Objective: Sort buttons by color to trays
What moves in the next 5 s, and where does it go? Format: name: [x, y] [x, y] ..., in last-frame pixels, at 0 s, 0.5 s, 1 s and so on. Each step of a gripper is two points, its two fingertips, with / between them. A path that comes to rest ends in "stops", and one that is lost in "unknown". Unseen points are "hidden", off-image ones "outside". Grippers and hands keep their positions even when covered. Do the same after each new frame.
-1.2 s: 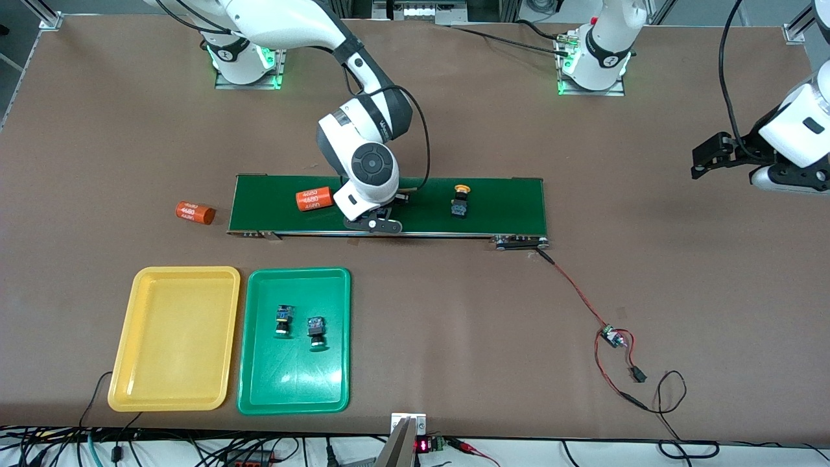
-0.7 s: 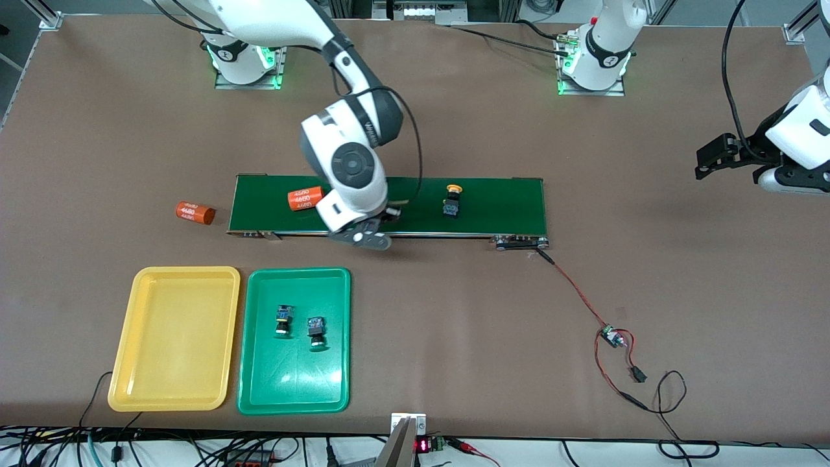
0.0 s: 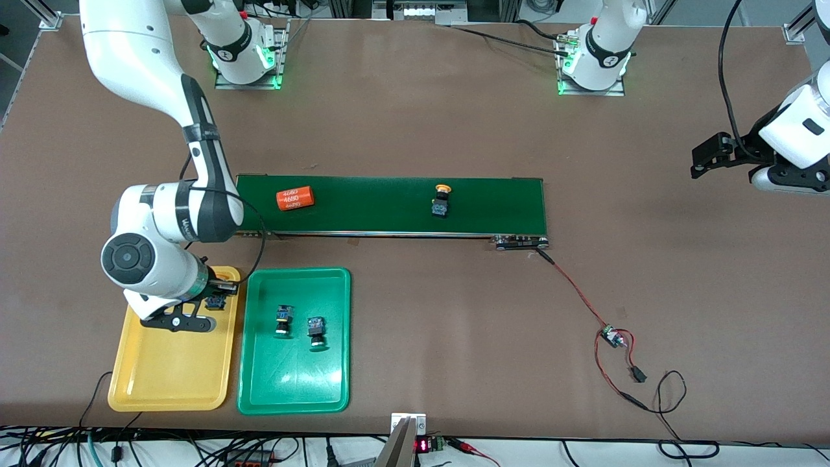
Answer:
yellow-capped push button: [217, 297] [202, 316] [196, 323] [193, 326] stops
yellow-capped push button: [441, 200] [432, 200] [425, 200] [417, 200] [410, 200] [407, 200] hidden hidden [213, 293] [176, 295] [127, 300]
orange cylinder: [294, 198] [286, 198] [278, 198] [270, 198] [262, 198] [254, 197] [247, 197] [238, 197] [229, 197] [225, 217] [223, 247]
orange cylinder: hidden [195, 213] [195, 213] [195, 213] [195, 213] [195, 213] [195, 213] hidden hidden hidden [182, 226]
robot's right gripper: [209, 291]/[226, 293] [198, 311]/[214, 311] [175, 324]/[204, 322] [233, 271]/[274, 273] [343, 215]/[381, 221] [374, 203]/[410, 209] [383, 208]/[403, 213] [372, 233]/[387, 239] [233, 298]/[248, 305] [146, 300]/[162, 304] [116, 309]/[132, 313]

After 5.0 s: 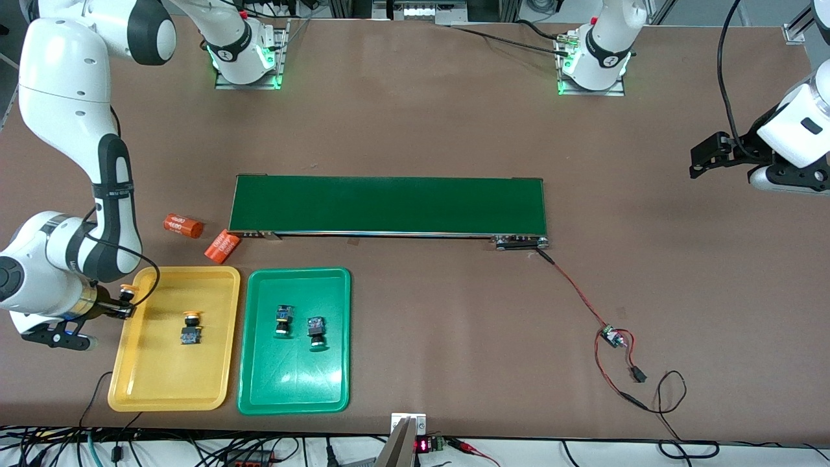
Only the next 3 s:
yellow-capped push button: [124, 298] [146, 311] [153, 315] stops
robot's right gripper: [113, 308]/[130, 312] [136, 318]/[152, 321] [140, 322]/[162, 325] [109, 319]/[149, 324] [90, 281]/[135, 285] [3, 223]/[53, 229] outside/[51, 196]

